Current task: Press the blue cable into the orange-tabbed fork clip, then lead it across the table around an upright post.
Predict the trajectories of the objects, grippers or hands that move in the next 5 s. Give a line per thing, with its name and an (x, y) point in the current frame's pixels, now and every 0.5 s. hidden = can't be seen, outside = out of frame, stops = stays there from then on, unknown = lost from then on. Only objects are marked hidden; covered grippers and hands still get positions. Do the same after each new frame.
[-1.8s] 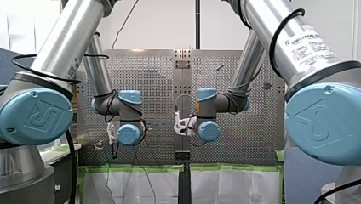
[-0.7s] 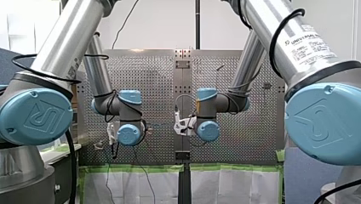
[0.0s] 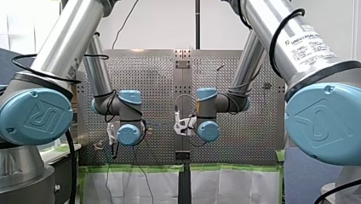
robot's left gripper: (142, 124) (142, 124) (142, 124) (142, 124) (141, 129) (141, 131) (141, 131) (140, 132) (139, 131) (137, 128) (131, 135)
robot's right gripper: (194, 120) (194, 120) (194, 120) (194, 120) (193, 120) (193, 120) (200, 135) (202, 146) (199, 132) (192, 130) (189, 137)

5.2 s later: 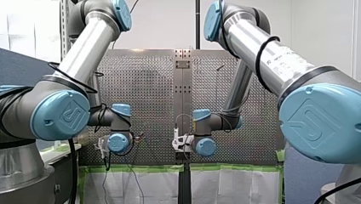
robot's left gripper: (130, 137) (133, 141) (132, 139) (131, 140) (132, 138) (130, 136) (130, 140) (130, 138) (128, 138) (128, 140) (127, 150)

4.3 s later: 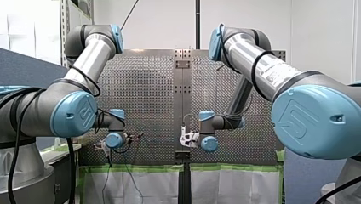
blue cable: (133, 168) (138, 168) stops
robot's left gripper: (129, 138) (127, 144) (128, 147) (129, 145) (133, 143) (135, 141) (136, 140) (134, 141) (131, 141) (131, 143) (138, 137)

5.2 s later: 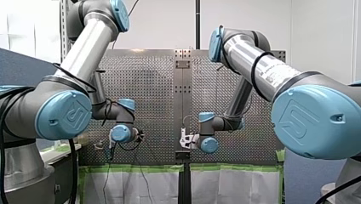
blue cable: (140, 168) (140, 168) (140, 167) (140, 167) (139, 167) (139, 167) (139, 167) (140, 166) (142, 161) (142, 153) (143, 145)
robot's left gripper: (140, 135) (147, 135) (149, 136) (150, 140) (151, 139) (151, 139) (149, 139) (149, 139) (156, 127) (166, 113) (166, 98)
robot's right gripper: (193, 137) (193, 138) (194, 138) (193, 138) (194, 139) (193, 139) (193, 139) (194, 139) (195, 132) (195, 119) (196, 102)

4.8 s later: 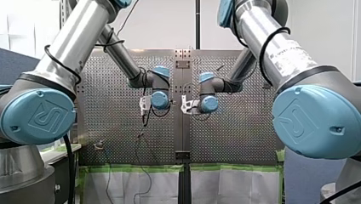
blue cable: (143, 148) (142, 141) (142, 135) (142, 131) (142, 128) (143, 125) (144, 124) (146, 122) (149, 120) (152, 120) (155, 119)
robot's left gripper: (166, 103) (166, 92) (166, 83) (168, 72) (172, 63) (176, 55) (179, 52) (186, 52) (196, 56) (201, 57) (203, 64)
robot's right gripper: (196, 109) (196, 90) (197, 70) (201, 51) (205, 51) (213, 46) (221, 44) (229, 44) (236, 45) (243, 48) (249, 52)

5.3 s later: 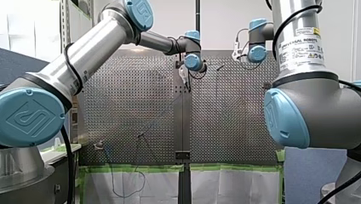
blue cable: (156, 118) (157, 118) (160, 118) (162, 117) (164, 116) (166, 115) (168, 115) (170, 114) (172, 113) (174, 112) (177, 111)
robot's left gripper: (203, 67) (202, 69) (202, 73) (203, 74) (203, 75) (203, 77) (202, 77) (201, 78) (199, 80) stops
robot's right gripper: (251, 56) (252, 58) (250, 60) (249, 69) (247, 84) (246, 103) (249, 115) (250, 123) (252, 128) (257, 134) (263, 139)

